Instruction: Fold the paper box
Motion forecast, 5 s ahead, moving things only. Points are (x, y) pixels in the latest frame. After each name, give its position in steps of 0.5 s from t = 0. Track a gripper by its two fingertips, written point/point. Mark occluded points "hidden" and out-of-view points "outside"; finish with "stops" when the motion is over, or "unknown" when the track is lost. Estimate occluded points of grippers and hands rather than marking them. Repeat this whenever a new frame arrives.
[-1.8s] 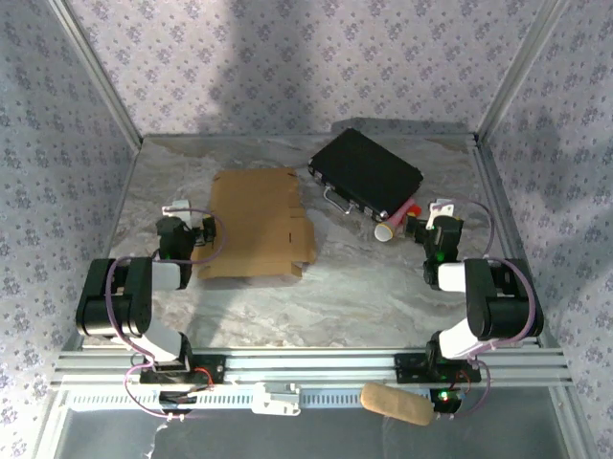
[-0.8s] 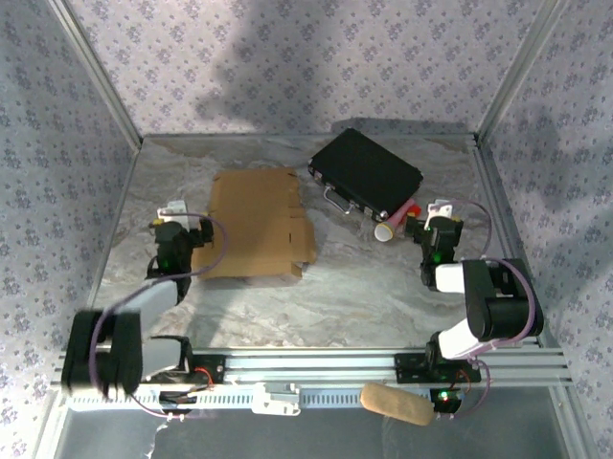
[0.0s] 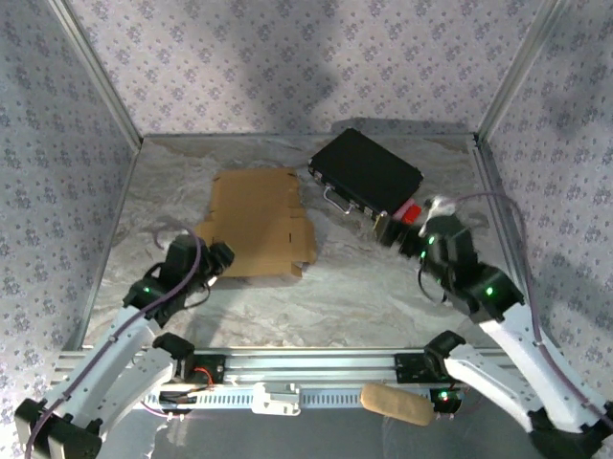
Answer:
brown cardboard box: (254, 225) (254, 225) (256, 220) (261, 210) (242, 201) (247, 218) (274, 220) (273, 232) (271, 244) (273, 244) (283, 242)
robot's left gripper: (215, 264)/(228, 251) (233, 279)/(240, 261) (235, 274)/(238, 261) (238, 246)/(238, 246) (224, 213)/(224, 213) (229, 215)/(229, 215) (238, 193)/(238, 193) (238, 214)/(238, 214) (243, 215)/(243, 215) (245, 215)/(245, 215) (229, 217)/(232, 192)
robot's right gripper: (386, 216)/(421, 225) (347, 266)/(374, 267) (336, 260)/(358, 266) (336, 259)/(358, 264) (341, 237)/(366, 237) (336, 228)/(358, 231) (372, 220)/(390, 227) (336, 219)/(351, 230) (274, 206)/(282, 221) (266, 204)/(270, 215) (285, 204)/(285, 205)

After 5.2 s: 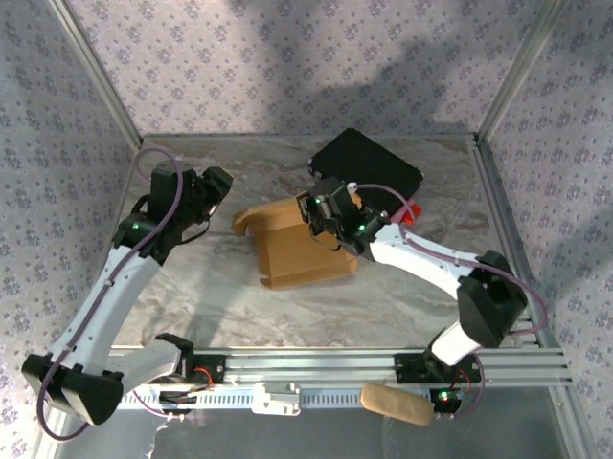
brown cardboard box: (301, 241) (310, 244) (308, 244) (303, 248) (297, 253) (295, 251) (295, 251) (296, 250) (302, 248) (306, 251) (311, 246)
robot's left gripper: (216, 195)/(227, 178) (247, 213)/(262, 198) (255, 220)/(268, 204) (263, 214)/(263, 214) (253, 231)/(253, 231) (249, 231)/(249, 231) (248, 229)/(248, 228) (236, 230)/(240, 211) (225, 243)/(231, 230) (231, 235)/(238, 225) (238, 233)/(245, 228)
robot's right gripper: (299, 200)/(299, 200) (311, 199)/(311, 200) (307, 199)/(308, 199) (307, 202)/(307, 204) (290, 205)/(292, 219) (284, 214)/(284, 214) (282, 205)/(283, 209) (287, 211)/(287, 211) (314, 198)/(314, 198) (302, 210)/(302, 210) (302, 196)/(302, 196)

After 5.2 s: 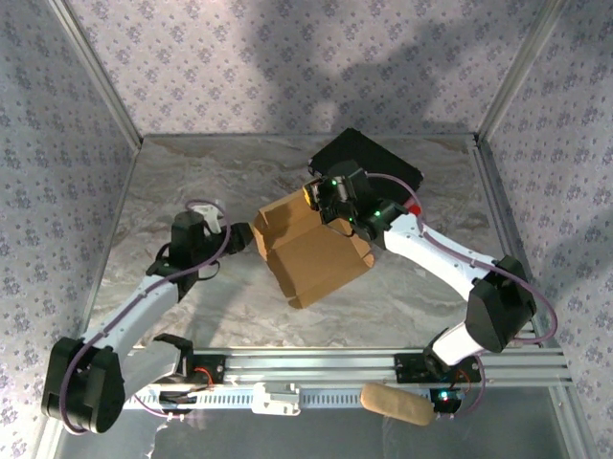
brown cardboard box: (313, 242) (316, 249) (318, 255) stops
robot's left gripper: (245, 231)/(253, 228) (254, 242)/(264, 242) (250, 249)/(263, 248) (249, 258)/(263, 258) (252, 262)/(266, 263) (256, 263)/(271, 265) (257, 263)/(271, 265) (262, 259)/(274, 260) (262, 256)/(279, 257) (268, 252)/(275, 252) (268, 248)/(269, 248)
robot's right gripper: (306, 190)/(306, 190) (304, 195)/(304, 195) (302, 201)/(302, 201) (298, 207)/(298, 207) (300, 212)/(300, 212) stops

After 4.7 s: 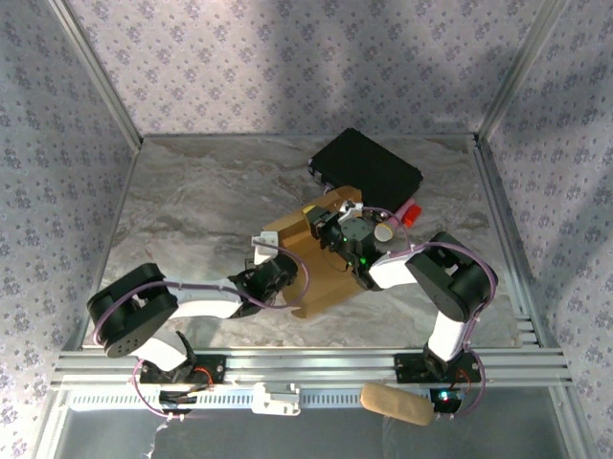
brown cardboard box: (319, 252) (318, 253) (317, 254) (316, 255) (310, 247) (303, 239) (301, 236) (301, 236) (304, 235) (307, 232) (309, 232)
robot's left gripper: (270, 249)/(271, 249) (265, 249)/(265, 249) (263, 249)/(265, 248) (261, 244)/(261, 244) (256, 242)/(257, 242) (239, 222)/(241, 222) (245, 214)/(246, 214) (246, 212)/(247, 212) (249, 210)/(250, 210) stops
robot's right gripper: (304, 211)/(305, 211) (303, 214)/(303, 214) (302, 216)/(302, 216) (301, 217)/(302, 217) (304, 215)/(309, 230) (348, 177)/(356, 195) (337, 184)/(354, 202) (340, 218)/(356, 229) (348, 206)/(362, 218) (348, 200)/(358, 214) (349, 200)/(352, 210)

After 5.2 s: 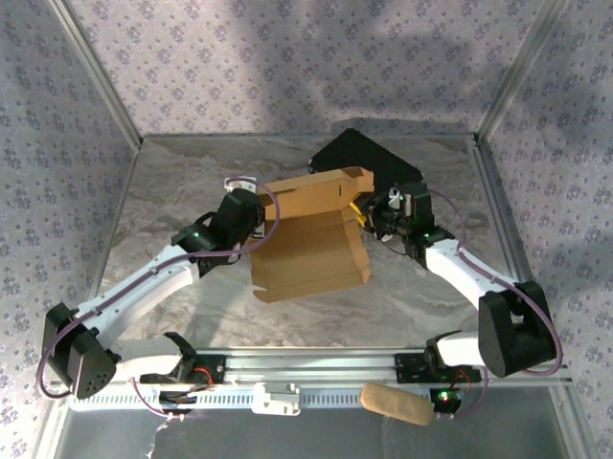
brown cardboard box: (310, 232) (312, 238) (309, 240) (305, 235) (301, 232) (297, 228) (291, 229) (288, 233) (288, 234) (291, 229) (294, 221)
robot's left gripper: (252, 210)/(254, 210) (259, 213)/(260, 213) (258, 214)/(259, 214) (250, 209)/(251, 209) (251, 197)/(253, 197) (254, 200)/(255, 200) (254, 200)/(255, 200) (253, 199)/(254, 199) (253, 199)/(254, 199) (254, 197)/(255, 197) (253, 192)/(254, 192)
robot's right gripper: (351, 202)/(353, 210) (348, 206)/(349, 212) (336, 210)/(339, 216) (373, 192)/(379, 197) (370, 194)/(375, 195) (359, 194)/(363, 192) (347, 199)/(352, 196) (339, 203)/(346, 198) (344, 206)/(351, 200) (337, 200)/(345, 195) (332, 185)/(342, 179)

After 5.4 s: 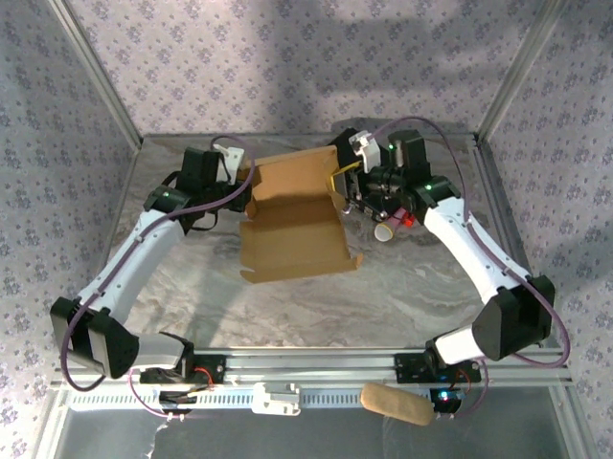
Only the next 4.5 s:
brown cardboard box: (296, 214) (299, 211) (303, 209) (301, 209) (297, 216) (298, 217) (296, 222) (293, 228) (289, 234) (289, 234)
robot's left gripper: (249, 190)/(250, 190) (249, 190)/(250, 190) (251, 191)/(252, 191) (250, 190)/(251, 190) (246, 191)/(247, 191) (244, 194)/(246, 194) (248, 222)/(249, 222) stops
robot's right gripper: (330, 180)/(339, 175) (331, 173)/(338, 170) (334, 166)/(338, 164) (330, 165)/(336, 163) (327, 179)/(336, 174) (324, 178)/(327, 177) (320, 208)/(323, 207) (316, 209)/(322, 208) (311, 208)/(319, 206) (311, 208)/(319, 206)

